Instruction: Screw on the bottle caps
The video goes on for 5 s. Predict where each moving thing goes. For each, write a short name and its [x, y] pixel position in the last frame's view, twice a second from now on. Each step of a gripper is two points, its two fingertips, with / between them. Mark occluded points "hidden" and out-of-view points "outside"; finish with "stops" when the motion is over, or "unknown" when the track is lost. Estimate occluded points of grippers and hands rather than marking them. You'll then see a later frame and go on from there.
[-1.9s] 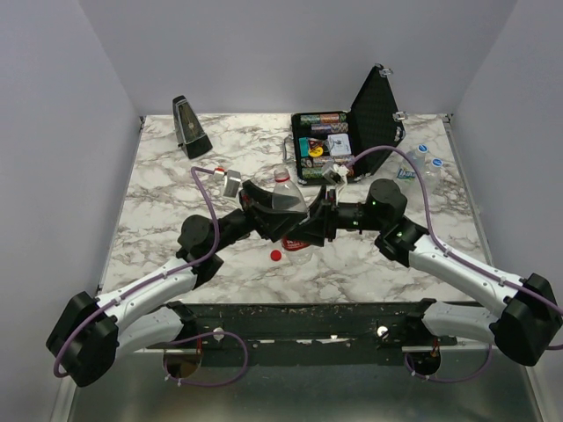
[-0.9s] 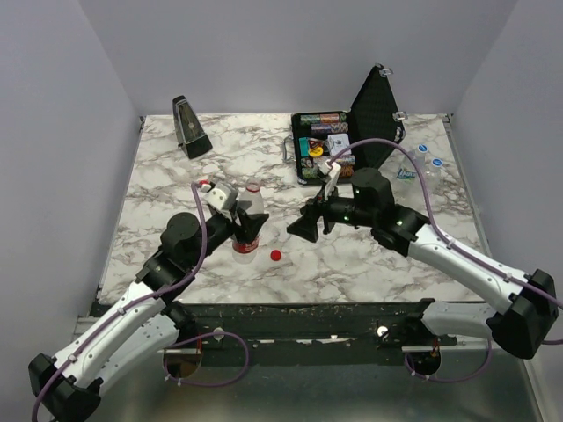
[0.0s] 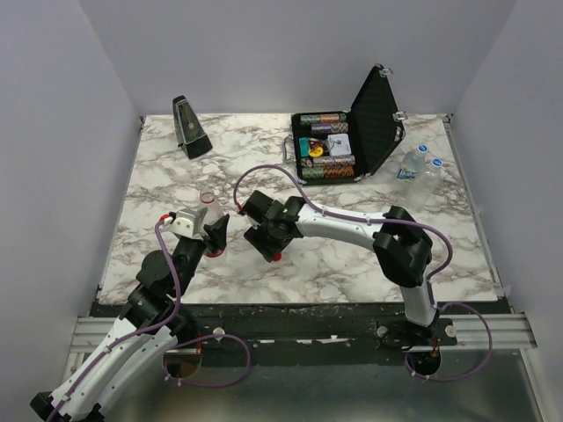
clear bottle with red label: [212, 229] [212, 229] [212, 229] [230, 237] [256, 244] [264, 246] [267, 247] [269, 247] [270, 248] [271, 250] [274, 254]
red bottle cap: [275, 255] [275, 255] [275, 255] hidden [311, 226] [306, 227] [300, 228] [296, 229] [296, 231] stops
robot's left gripper: [209, 208]/[228, 213] [208, 207]/[227, 213] [209, 207]/[228, 213] [233, 214]/[249, 225] [268, 231]/[276, 249] [283, 236]/[287, 255] [286, 236]/[289, 256] [287, 237]/[290, 257] [288, 238]/[290, 258] [289, 239]/[291, 259] [291, 244]/[292, 264]
robot's right gripper: [267, 259]/[280, 246] [271, 260]/[281, 249] [275, 259]/[280, 252] [291, 246]/[296, 240] [311, 235]/[315, 225] [307, 227]/[308, 215] [299, 234]/[299, 224] [297, 235]/[297, 224] [297, 237]/[297, 226] [297, 239]/[296, 229] [298, 241]/[297, 231]

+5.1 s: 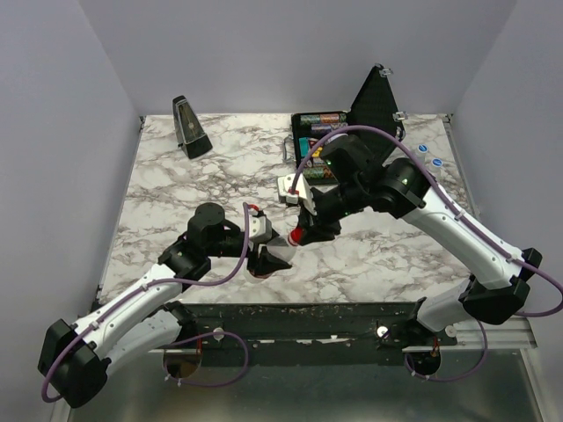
clear bottle with red label: [274, 255] [278, 258] [279, 256] [279, 248] [280, 239] [278, 230] [279, 236] [286, 240] [292, 240] stops
red bottle cap: [296, 236] [299, 239] [297, 236] [294, 227] [292, 216] [284, 202] [284, 206] [292, 211] [298, 212] [295, 209] [295, 207]
robot's left gripper: [292, 245]/[292, 265] [296, 250]/[295, 269] [296, 247]/[297, 267] [294, 233]/[298, 252] [293, 225]/[300, 243] [288, 210]/[300, 225] [285, 220]/[296, 234] [304, 228]/[309, 247] [306, 225]/[311, 244] [303, 218]/[309, 236] [298, 213]/[306, 230]
robot's right gripper: [299, 242]/[297, 231] [301, 246]/[299, 236] [299, 244]/[298, 234] [296, 231]/[298, 221] [292, 221]/[297, 214] [284, 216]/[301, 204] [305, 219]/[318, 191] [304, 238]/[302, 203] [300, 236]/[296, 200] [304, 238]/[300, 202] [305, 236]/[303, 200]

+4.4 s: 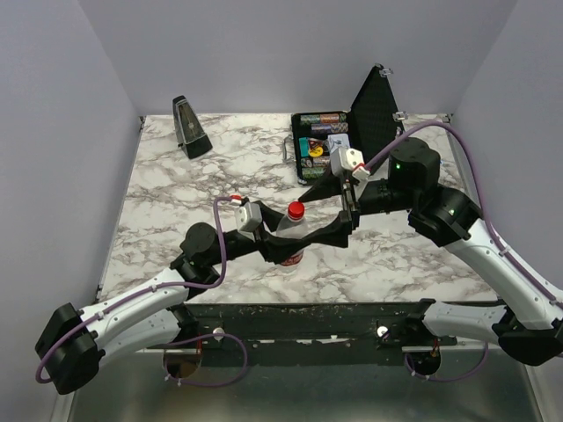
clear bottle with red label: [291, 238] [290, 237] [289, 235] [287, 234] [286, 234] [289, 236] [291, 233] [292, 221] [289, 212] [278, 218] [293, 242]
red bottle cap: [296, 209] [295, 207] [294, 205] [293, 203] [291, 204] [296, 208] [302, 211] hidden hidden [285, 188] [309, 222]
robot's left gripper: [304, 220]/[310, 238] [297, 212]/[306, 229] [302, 217]/[310, 235] [300, 215]/[308, 232] [291, 210]/[301, 226] [302, 222]/[308, 240] [307, 224]/[311, 244] [300, 210]/[310, 226] [290, 191]/[308, 200] [281, 203]/[295, 215] [309, 232]/[312, 252]
robot's right gripper: [303, 238]/[299, 202] [306, 241]/[302, 205] [296, 228]/[295, 193] [295, 232]/[293, 197] [304, 235]/[302, 202] [302, 224]/[301, 191] [298, 218]/[297, 205] [294, 202]/[297, 192] [298, 180]/[306, 176] [306, 202]/[317, 178] [317, 239]/[312, 207]

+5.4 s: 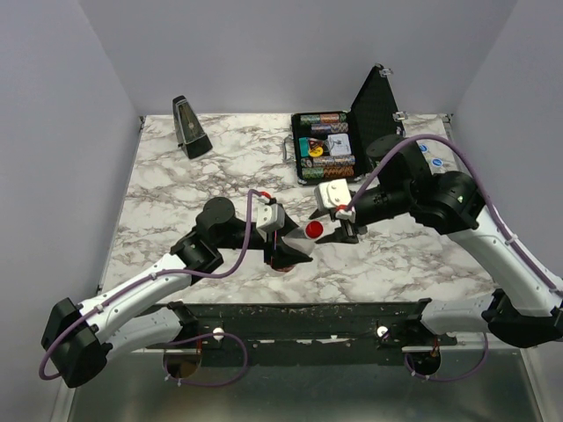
clear bottle with red label: [296, 247] [295, 244] [291, 225] [281, 226] [288, 220] [297, 212] [356, 192] [389, 186] stops
red bottle cap: [314, 229] [314, 229] hidden [295, 199] [301, 192] [310, 184] hidden hidden hidden hidden hidden
robot's left gripper: [312, 238]/[313, 258] [309, 230]/[312, 249] [293, 206]/[306, 221] [287, 209]/[302, 222] [292, 207]/[307, 220] [279, 204]/[305, 223] [205, 194]/[234, 192] [168, 199]/[201, 193] [150, 207]/[185, 201] [153, 206]/[189, 202] [154, 206]/[190, 202]
robot's right gripper: [315, 241]/[310, 219] [312, 231]/[310, 219] [300, 204]/[305, 196] [296, 199]/[314, 183] [289, 206]/[303, 196] [301, 194]/[308, 189] [372, 174]/[381, 172] [399, 172]/[408, 172] [398, 169]/[407, 169] [397, 168]/[408, 168] [394, 169]/[412, 170]

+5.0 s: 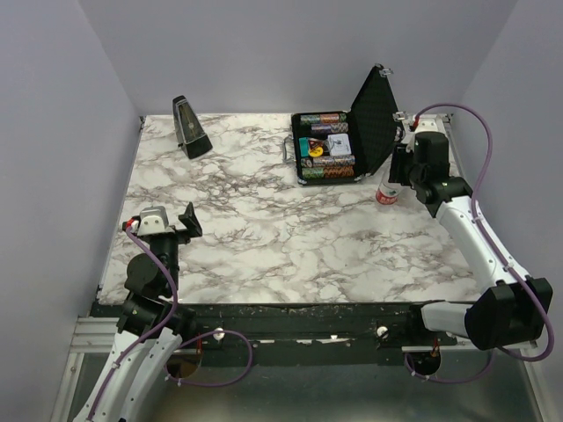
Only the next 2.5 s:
robot's left gripper: [154, 206]/[190, 202] [151, 205]/[186, 200] [111, 194]/[151, 184] [113, 193]/[153, 183] [123, 197]/[162, 186] unknown
robot's right gripper: [394, 169]/[412, 170] [402, 158]/[432, 159] [442, 181]/[481, 188] [438, 205]/[475, 212] [439, 210]/[476, 217] unknown

